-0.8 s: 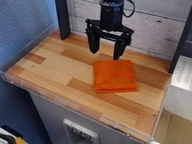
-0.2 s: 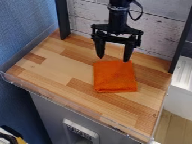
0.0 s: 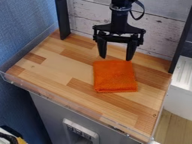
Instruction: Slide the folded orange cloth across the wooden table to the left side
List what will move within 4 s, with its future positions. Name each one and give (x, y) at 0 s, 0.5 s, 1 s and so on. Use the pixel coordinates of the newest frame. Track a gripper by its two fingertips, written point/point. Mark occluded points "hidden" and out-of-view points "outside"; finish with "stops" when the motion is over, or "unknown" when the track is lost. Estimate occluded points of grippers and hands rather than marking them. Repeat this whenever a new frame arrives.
folded orange cloth: (115, 76) (115, 76) (115, 76) (115, 76) (105, 74) (83, 67) (68, 62) (60, 61) (54, 61)
black robot gripper: (104, 58)/(128, 61) (114, 65)/(123, 65) (122, 71)/(126, 71) (122, 78)/(125, 77) (112, 76)/(115, 76) (89, 69)/(92, 69) (73, 65)/(76, 65) (65, 63)/(67, 64) (59, 64)/(61, 65)

